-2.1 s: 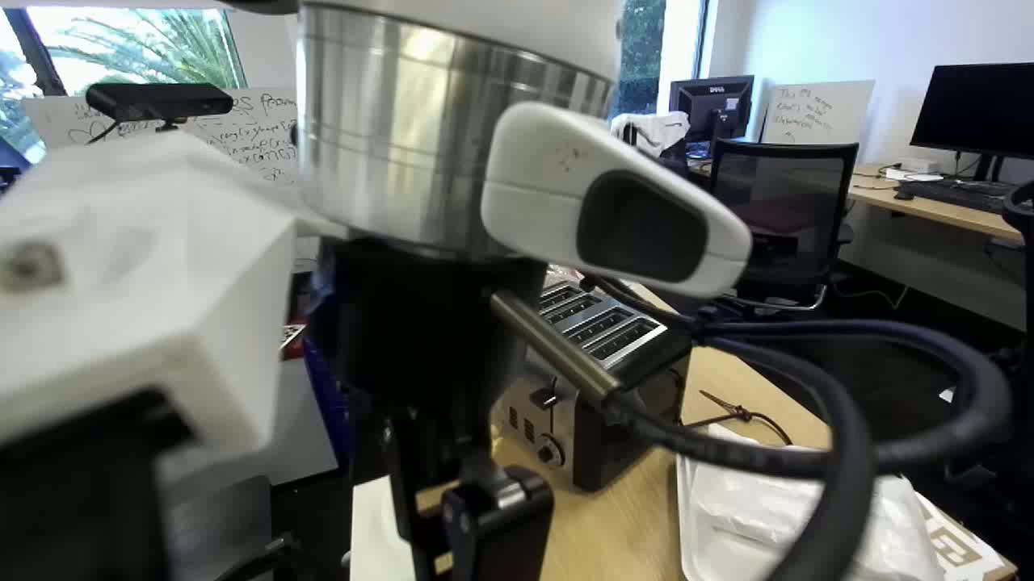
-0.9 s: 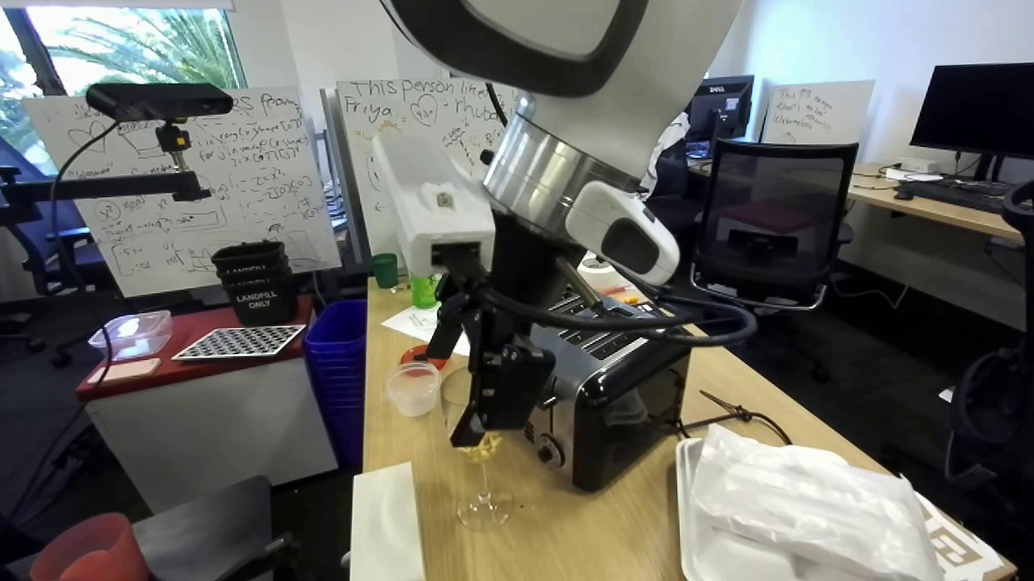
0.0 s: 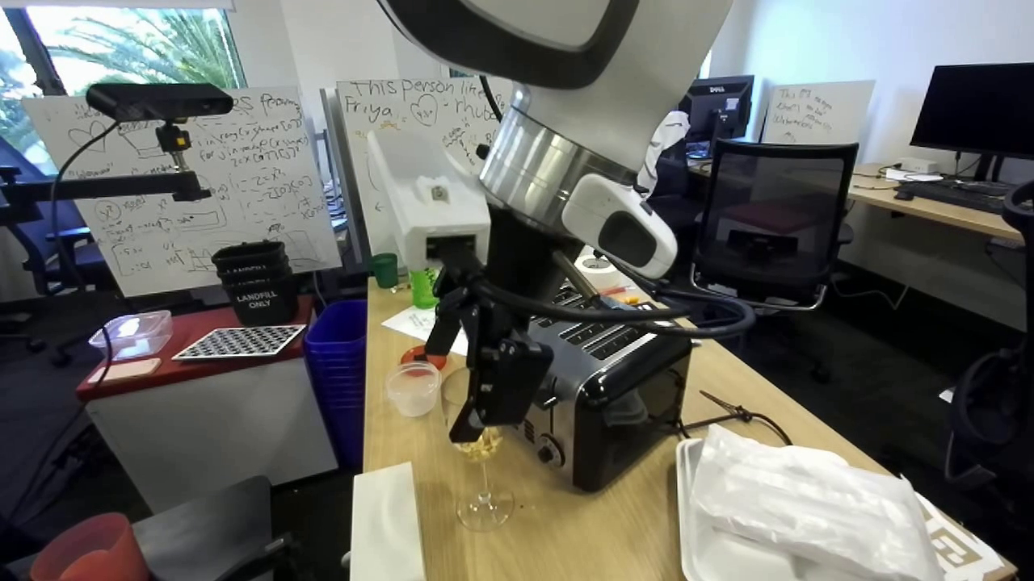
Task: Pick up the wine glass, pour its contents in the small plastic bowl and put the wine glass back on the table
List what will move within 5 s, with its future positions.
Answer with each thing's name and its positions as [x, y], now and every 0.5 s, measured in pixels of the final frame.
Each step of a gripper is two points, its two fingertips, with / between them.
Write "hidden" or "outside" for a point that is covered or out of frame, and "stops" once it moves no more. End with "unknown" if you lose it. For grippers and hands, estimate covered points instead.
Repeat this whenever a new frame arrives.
gripper: [462, 435]/[435, 357] [462, 435]/[435, 357] [462, 435]/[435, 357] [462, 435]/[435, 357] [462, 435]/[435, 357] [461, 435]/[435, 357] [458, 428]/[465, 351] [475, 435]/[510, 375] [481, 454]/[524, 401] [465, 473]/[507, 421] [457, 488]/[497, 437]

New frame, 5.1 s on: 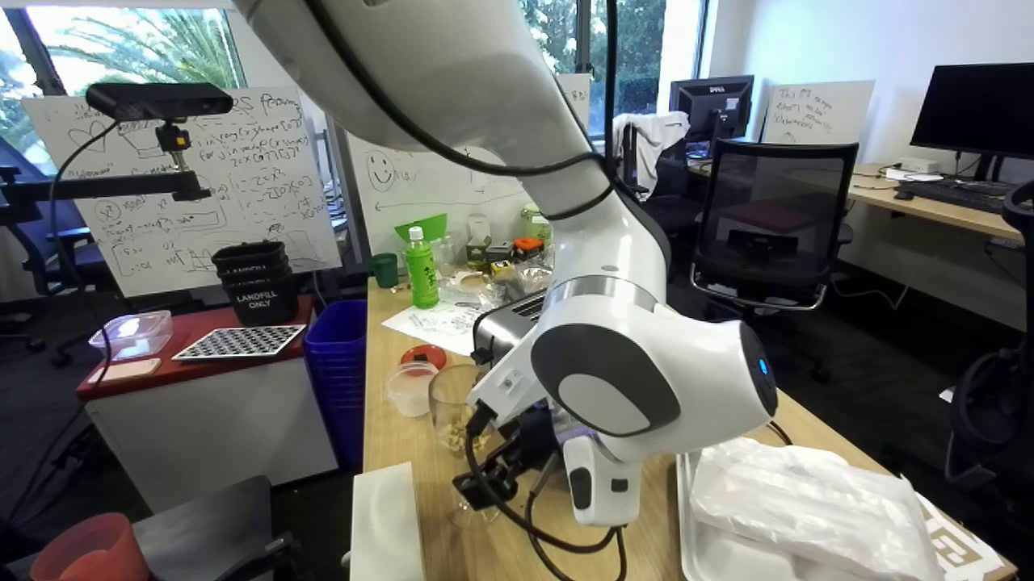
clear wine glass: [469, 442] [468, 442] [467, 442] [468, 442] [471, 440] [473, 438] [483, 436] [492, 437] [494, 416] [475, 382] [457, 365]
small yellow food pieces: [462, 436] [462, 435] [462, 435] [463, 434] [466, 432] [468, 431] [476, 427] [485, 427] [486, 407] [468, 374] [447, 355]
gripper: [459, 485]/[498, 436] [452, 485]/[490, 439] [441, 478]/[482, 435] [438, 469]/[483, 434] [447, 466]/[489, 438] [462, 463]/[480, 451] [468, 460]/[476, 455] [481, 470]/[489, 465] [492, 447]/[500, 441] [477, 415]/[485, 409] [456, 388]/[463, 383]

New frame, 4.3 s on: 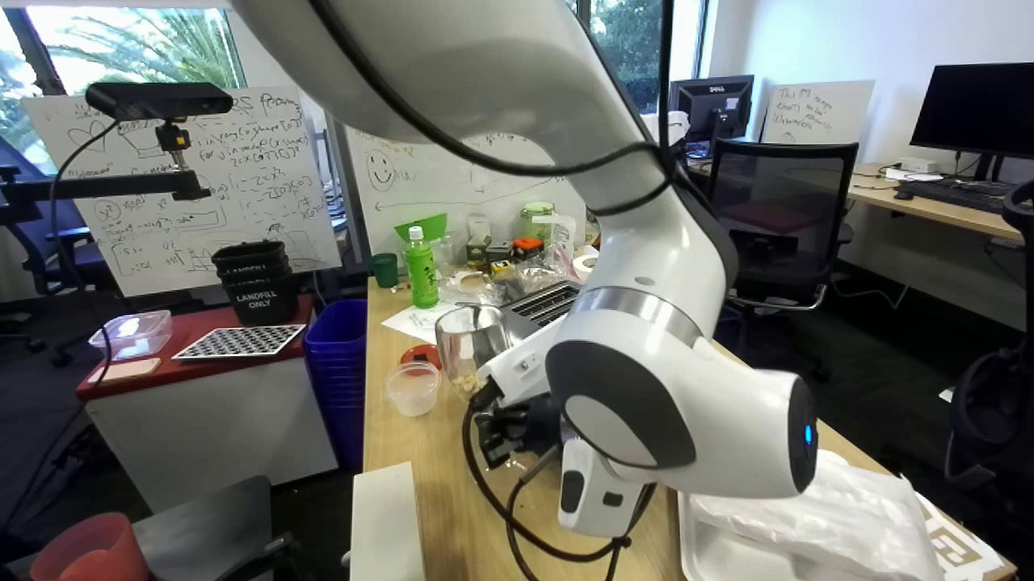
clear wine glass: [481, 387] [463, 370] [444, 353] [434, 353] [425, 352] [422, 352] [413, 369] [408, 368] [412, 366] stops
small yellow food pieces: [475, 381] [454, 362] [433, 342] [426, 341] [419, 341] [416, 342] [406, 359] stops
gripper: [479, 425]/[487, 419] [467, 395]/[473, 389] [448, 386]/[455, 380] [448, 386]/[455, 381] [427, 385]/[434, 381] [424, 384]/[432, 382] [413, 404]/[421, 402] [410, 398]/[418, 397] stops

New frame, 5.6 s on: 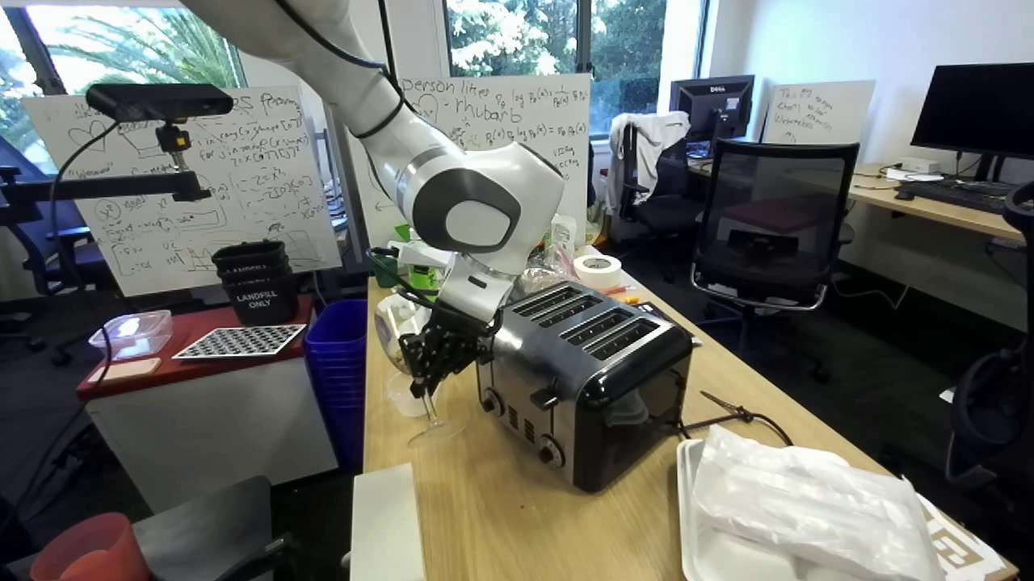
clear wine glass: [417, 365] [415, 366] [424, 374] [416, 386] [412, 379] [399, 363] [406, 365] [412, 367] stops
small yellow food pieces: [410, 355] [410, 356] [419, 362] [412, 369] [410, 359] [399, 344] [406, 349] [412, 354] [415, 360] [415, 373] [415, 389]
gripper: [416, 394]/[424, 393] [410, 392]/[419, 391] [422, 404]/[431, 404] [411, 416]/[421, 416] [406, 402]/[416, 402] [395, 384]/[406, 384] [404, 383]/[415, 384] stops

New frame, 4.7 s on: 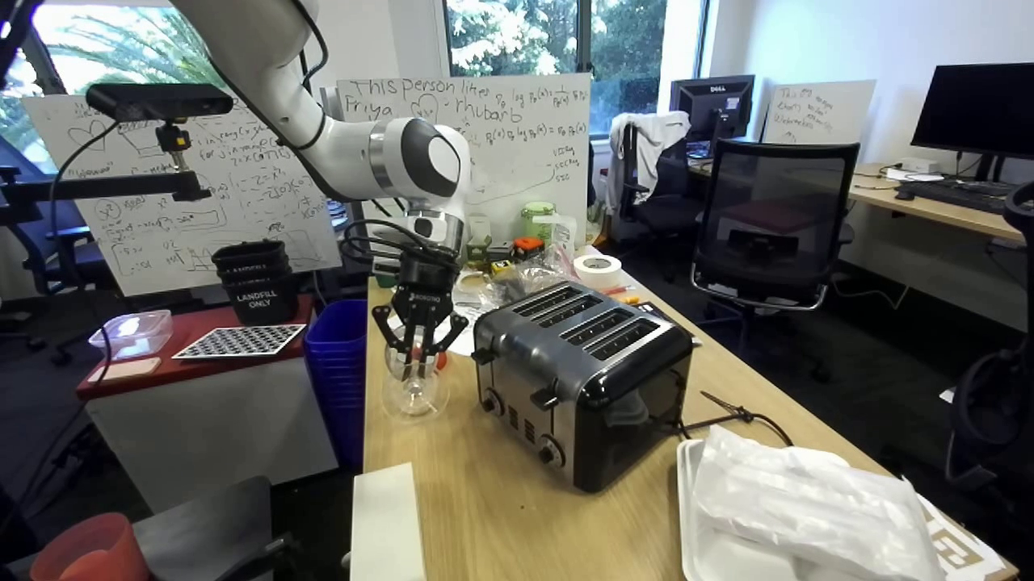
clear wine glass: [414, 373] [414, 373] [417, 373] [440, 377] [451, 399] [459, 412] [477, 410] hidden hidden [573, 444] [637, 471]
gripper: [408, 381]/[418, 382] [408, 379]/[418, 380] [411, 380]/[421, 381] [441, 390]/[450, 391] [452, 437]/[461, 436] [454, 445]/[464, 443] [472, 426]/[482, 423] [474, 424]/[484, 421] [492, 439]/[503, 438] [557, 468]/[569, 469] [610, 487]/[621, 490]

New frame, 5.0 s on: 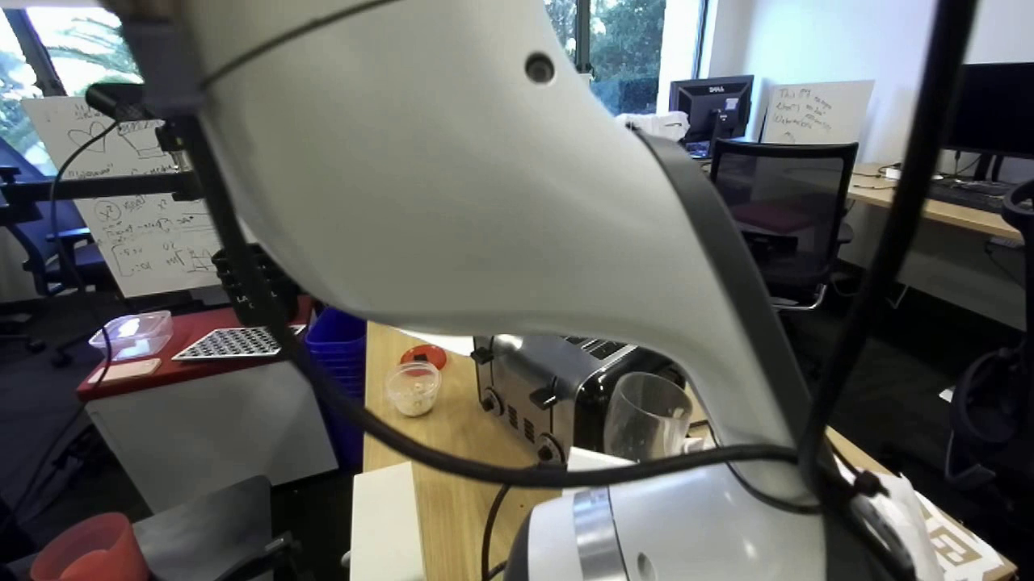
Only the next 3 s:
clear wine glass: [637, 471] [647, 481] [653, 484] [643, 495] [636, 501] stops
gripper: [610, 487]/[621, 490] [622, 500]/[633, 503] [628, 496]/[639, 499] [603, 515]/[645, 529] [589, 533]/[661, 555] [551, 545]/[624, 567] [503, 567]/outside

